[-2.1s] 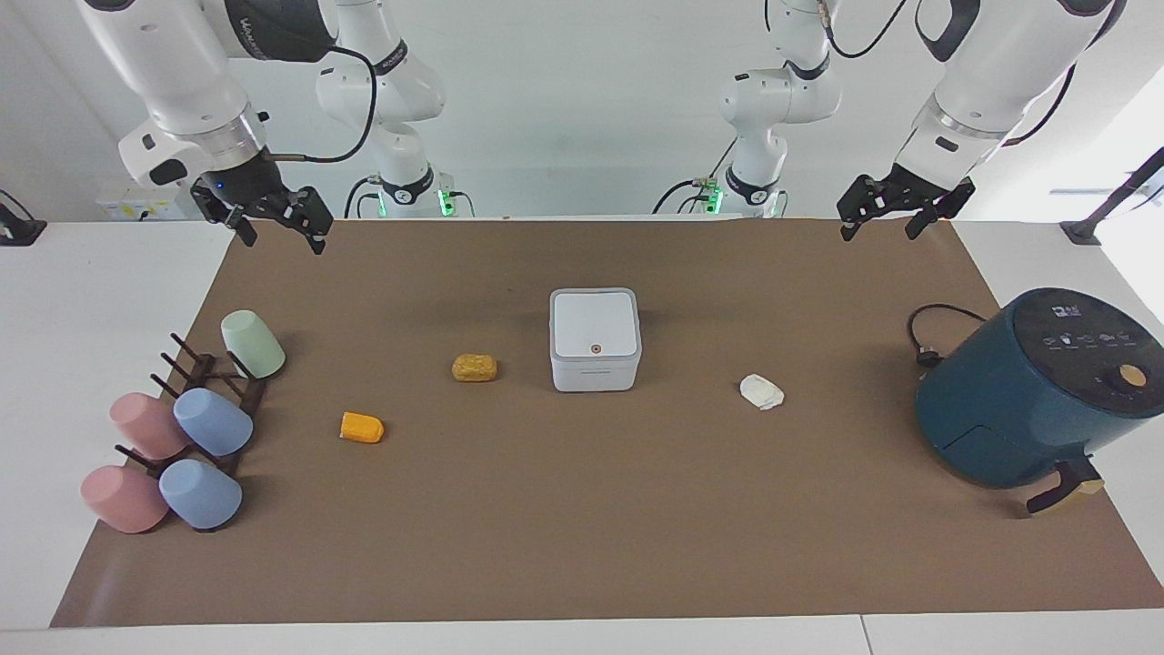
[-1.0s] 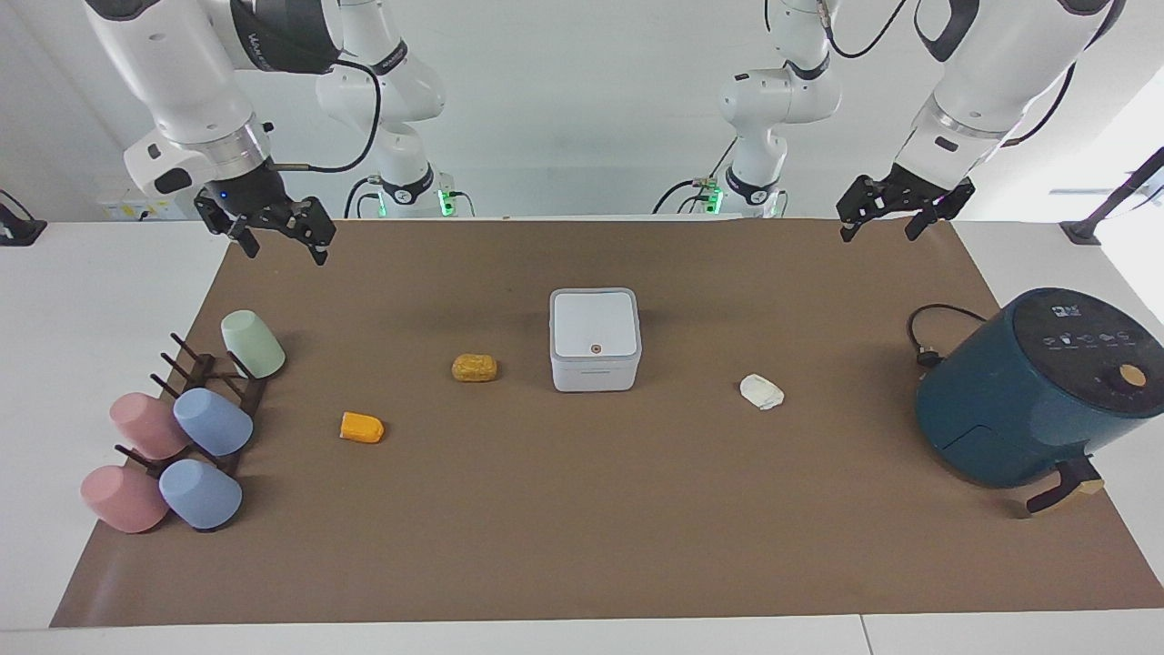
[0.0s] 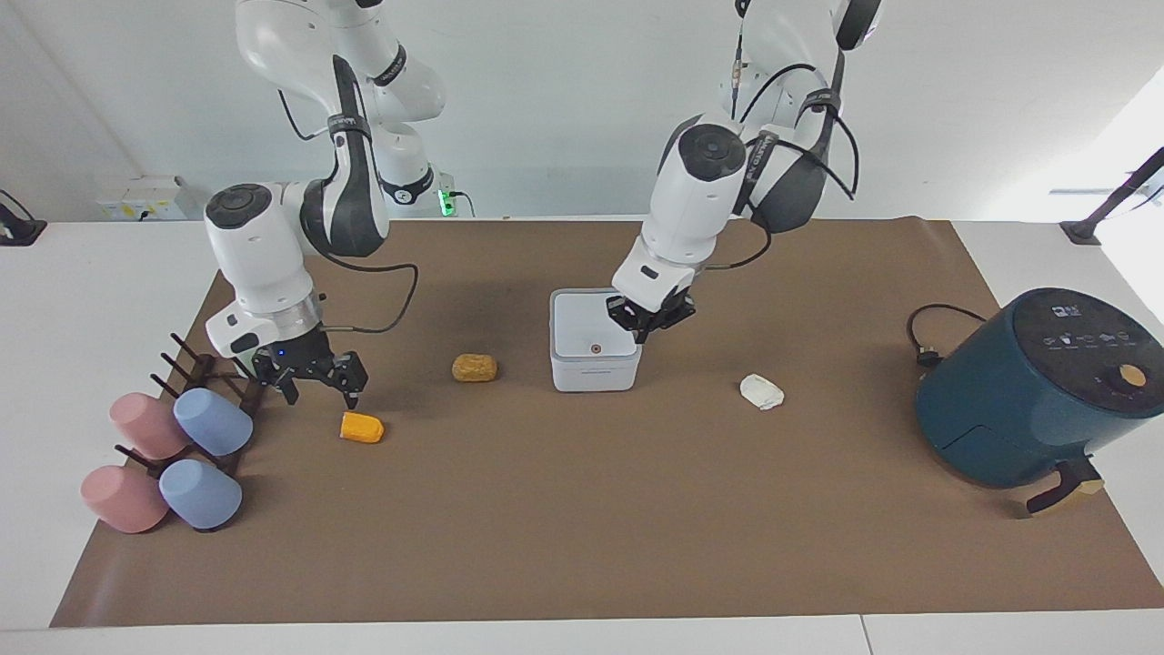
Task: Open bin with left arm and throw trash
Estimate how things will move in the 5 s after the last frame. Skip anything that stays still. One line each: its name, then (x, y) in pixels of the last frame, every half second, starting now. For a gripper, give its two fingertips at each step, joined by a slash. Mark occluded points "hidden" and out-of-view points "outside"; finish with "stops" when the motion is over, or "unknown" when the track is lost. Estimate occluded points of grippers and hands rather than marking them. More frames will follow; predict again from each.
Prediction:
orange food piece: (362, 428) (362, 428) (362, 428) (360, 428) (384, 409) (431, 371) (506, 343) (573, 324) (605, 317) (613, 326) (613, 327)
robot's left gripper: (638, 341)/(639, 341) (607, 355)/(607, 355) (600, 357)/(600, 357) (594, 353)/(594, 353) (593, 353)/(594, 353) (599, 344)/(600, 344) (687, 299)/(688, 299) (759, 324)/(791, 327) (746, 348)/(795, 349) (748, 388)/(786, 370) (748, 401)/(776, 379)
robot's right gripper: (296, 402)/(351, 406) (320, 428)/(372, 431) (338, 432)/(389, 433) (346, 435)/(383, 436) (366, 425)/(404, 425) (410, 373)/(449, 375) (486, 352)/(523, 355) (564, 329)/(601, 329) (587, 317)/(625, 314) (574, 311)/(626, 307) (488, 353)/(542, 350)

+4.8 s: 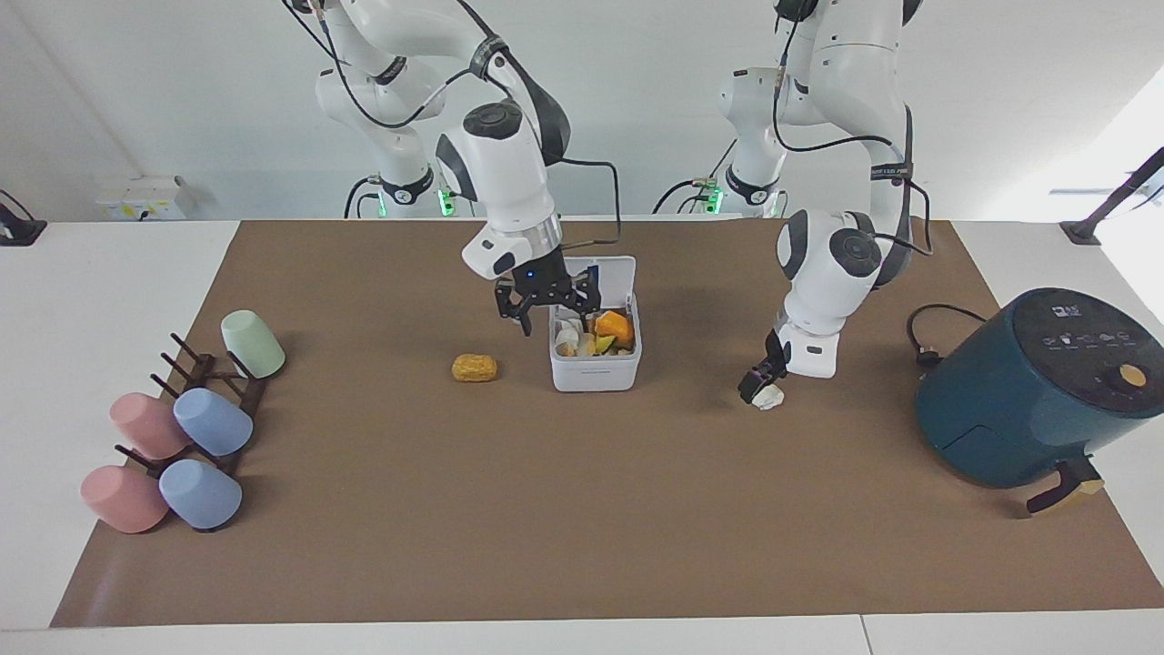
golden-brown bread piece: (475, 368) (475, 368) (474, 368) (469, 371) (469, 371) (471, 372) (471, 378) (487, 363) (538, 355) (573, 344) (582, 339)
crumpled white paper: (762, 391) (764, 391) (763, 393) (735, 382) (645, 353) (614, 336) (603, 334) (613, 343) stops
robot's left gripper: (748, 402)/(779, 379) (754, 397)/(766, 387) (761, 397)/(763, 396) (729, 381)/(731, 380) (637, 347)/(639, 347) (609, 332)/(612, 333) (597, 332)/(601, 332) (581, 324)/(625, 328) (631, 318)/(683, 319) (801, 308)/(857, 305) (833, 255)/(894, 249)
robot's right gripper: (530, 333)/(584, 330) (451, 365)/(503, 360) (449, 379)/(498, 372) (447, 376)/(495, 370) (448, 376)/(496, 369) (453, 375)/(491, 369) (449, 383)/(489, 379) (465, 361)/(508, 361) (522, 359)/(561, 362) (565, 341)/(604, 343) (567, 327)/(608, 329)

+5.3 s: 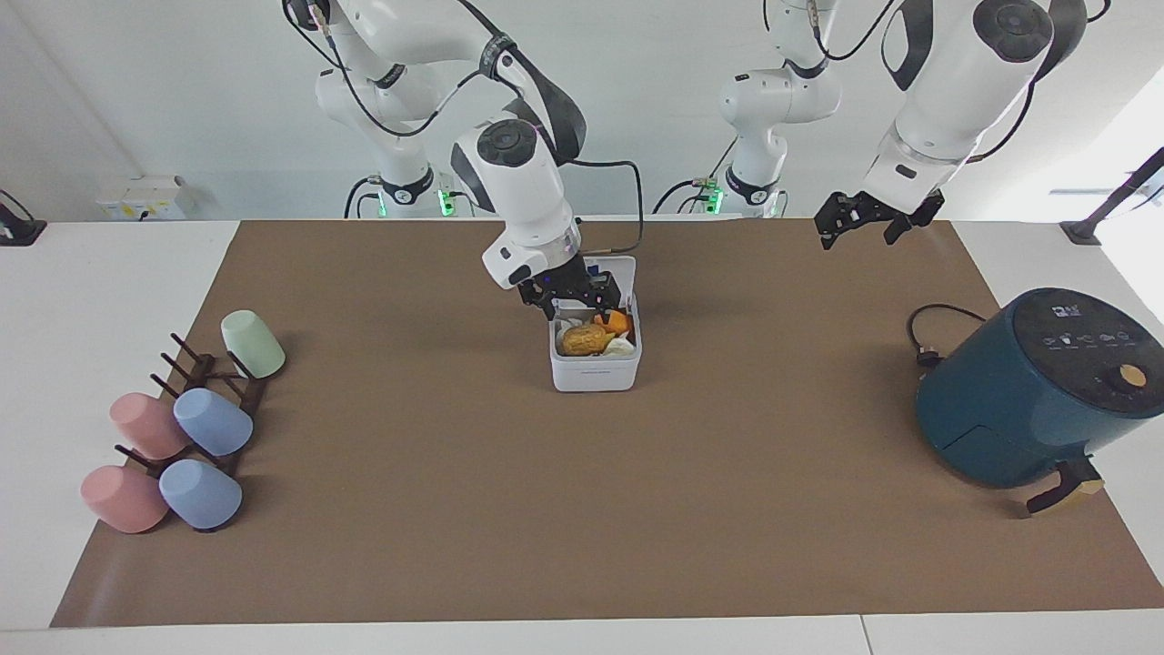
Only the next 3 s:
robot's left gripper: (830, 246)/(888, 240) (857, 243)/(915, 240) (842, 241)/(902, 240) stops
robot's right gripper: (553, 317)/(604, 320) (499, 331)/(554, 335) (458, 348)/(516, 348) (344, 355)/(406, 356) (260, 315)/(326, 318) (234, 254)/(299, 255) (243, 236)/(307, 236)

